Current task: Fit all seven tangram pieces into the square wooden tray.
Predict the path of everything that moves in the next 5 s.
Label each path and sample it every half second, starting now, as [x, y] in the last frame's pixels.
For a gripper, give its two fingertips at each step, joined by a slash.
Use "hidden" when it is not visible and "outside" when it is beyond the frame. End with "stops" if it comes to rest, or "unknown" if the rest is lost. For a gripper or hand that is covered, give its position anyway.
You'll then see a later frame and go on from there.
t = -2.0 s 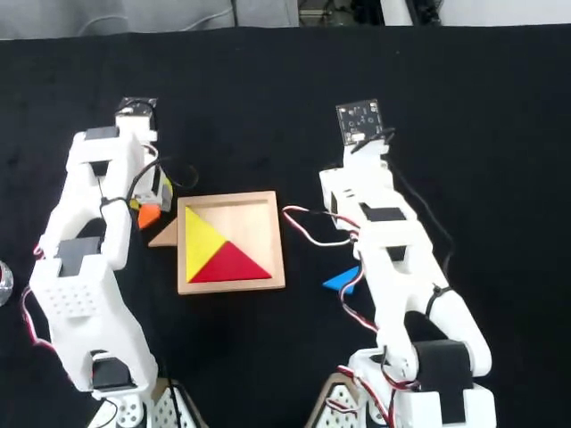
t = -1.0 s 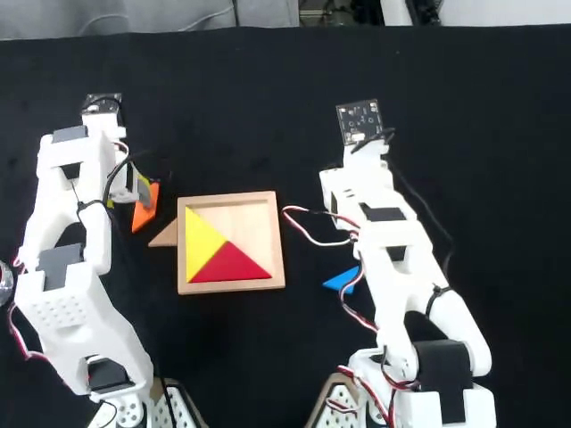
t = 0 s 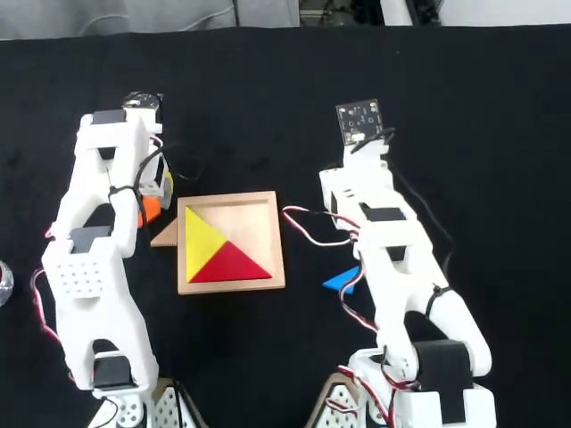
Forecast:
orange parallelogram: [147, 208] [142, 209] [140, 209] [147, 208] [153, 210] [161, 213] [160, 213] [154, 214] [156, 210] [173, 206] [190, 201]
left gripper: [137, 209]/[168, 208] [124, 211]/[153, 208] [120, 212]/[149, 210] [136, 210]/[163, 209] [146, 207]/[170, 206] [149, 205]/[177, 206] [147, 205]/[163, 216] [147, 212]/[166, 225] [151, 204]/[171, 215] [168, 198]/[189, 207] [184, 192]/[206, 200]

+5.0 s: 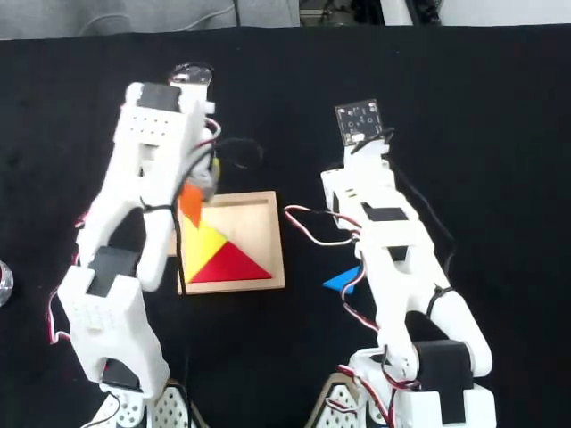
orange parallelogram: [190, 201] [239, 225] [254, 239] [264, 249] [266, 250] [263, 251] stops
left gripper: [184, 192]/[206, 200] [229, 218]/[251, 221] [243, 231]/[266, 233] [252, 241]/[276, 243] [255, 243]/[279, 244] [252, 243]/[284, 244] [222, 214]/[256, 213] [150, 231]/[180, 222] [100, 248]/[127, 235] stops
right gripper: [360, 223]/[344, 226] [365, 223]/[349, 226] [367, 223]/[351, 226] [367, 223]/[351, 226] [367, 223]/[351, 226] [367, 223]/[351, 226] [367, 223]/[351, 226] [323, 236]/[310, 242] [282, 249]/[271, 257] [278, 246]/[269, 254] [343, 230]/[327, 237]

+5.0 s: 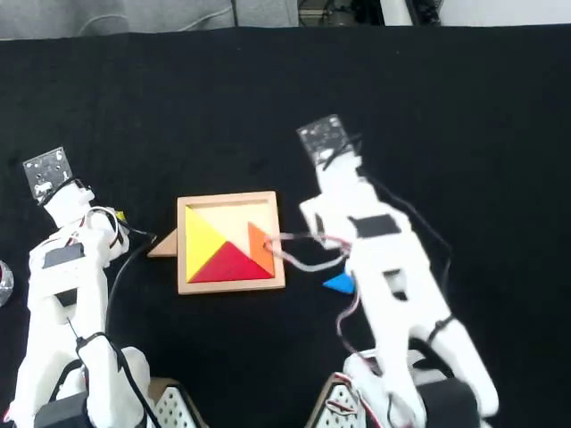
purple triangle: hidden hidden hidden hidden hidden hidden hidden [352, 216] [350, 214] [346, 212] [308, 200]
right gripper: [343, 230]/[327, 237] [355, 219]/[336, 232] [360, 210]/[339, 229] [360, 208]/[340, 230] [357, 215]/[339, 238] [354, 215]/[337, 240] [353, 210]/[336, 237] [357, 207]/[342, 232] [357, 204]/[344, 226] [353, 200]/[340, 221] [315, 189]/[303, 210]

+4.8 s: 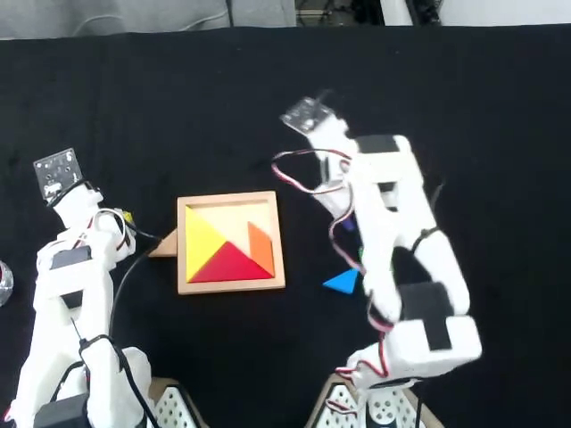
purple triangle: [344, 210] [269, 193] [257, 207] [252, 214] [254, 215] [259, 214] [261, 213] [258, 212] [254, 210] stops
right gripper: [351, 198]/[338, 218] [277, 184]/[266, 204] [263, 197]/[252, 216] [258, 204]/[246, 222] [259, 204]/[247, 223] [263, 204]/[252, 223] [266, 204]/[254, 223] [263, 203]/[251, 222] [260, 202]/[248, 221] [260, 202]/[247, 224] [270, 194]/[257, 214]

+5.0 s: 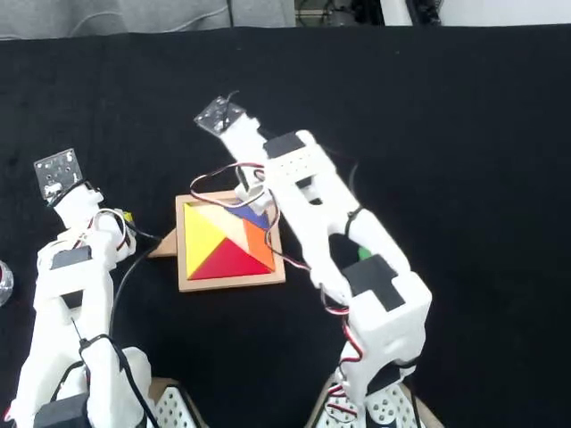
orange parallelogram: [259, 244] [259, 244] [259, 244] [261, 245] [263, 250] stops
purple triangle: [252, 211] hidden hidden hidden hidden [262, 217] stops
left gripper: [106, 247]/[134, 235] [106, 247]/[134, 235] [106, 247]/[134, 235] [106, 247]/[134, 235] [106, 247]/[134, 235] [106, 247]/[134, 235] [108, 246]/[136, 234] [111, 245]/[139, 234] [114, 245]/[142, 235] [120, 245]/[151, 238] [126, 244]/[162, 240]
right gripper: [270, 194]/[257, 214] [263, 208]/[251, 226] [255, 221]/[245, 238] [257, 218]/[247, 234] [259, 218]/[249, 234] [261, 215]/[251, 229] [316, 233]/[302, 244] [361, 251]/[346, 259] [377, 259]/[361, 265] [366, 249]/[350, 255] [349, 235]/[332, 241]

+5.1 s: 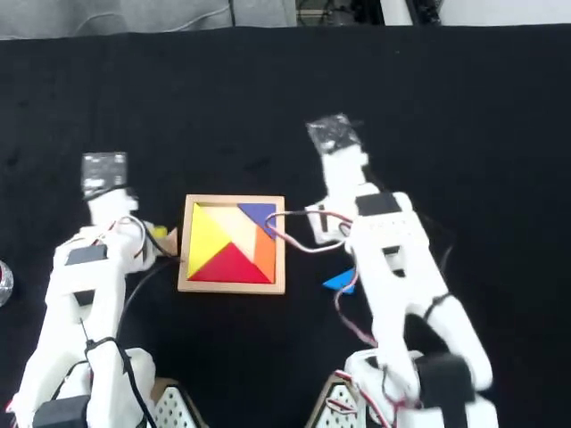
left gripper: [128, 244]/[164, 241] [137, 242]/[177, 251] [139, 243]/[175, 263] [145, 253]/[181, 281] [154, 247]/[181, 274] [158, 242]/[181, 269] [156, 239]/[177, 267] [149, 239]/[168, 269] [155, 239]/[173, 268] [137, 235]/[151, 257] [138, 237]/[151, 261]

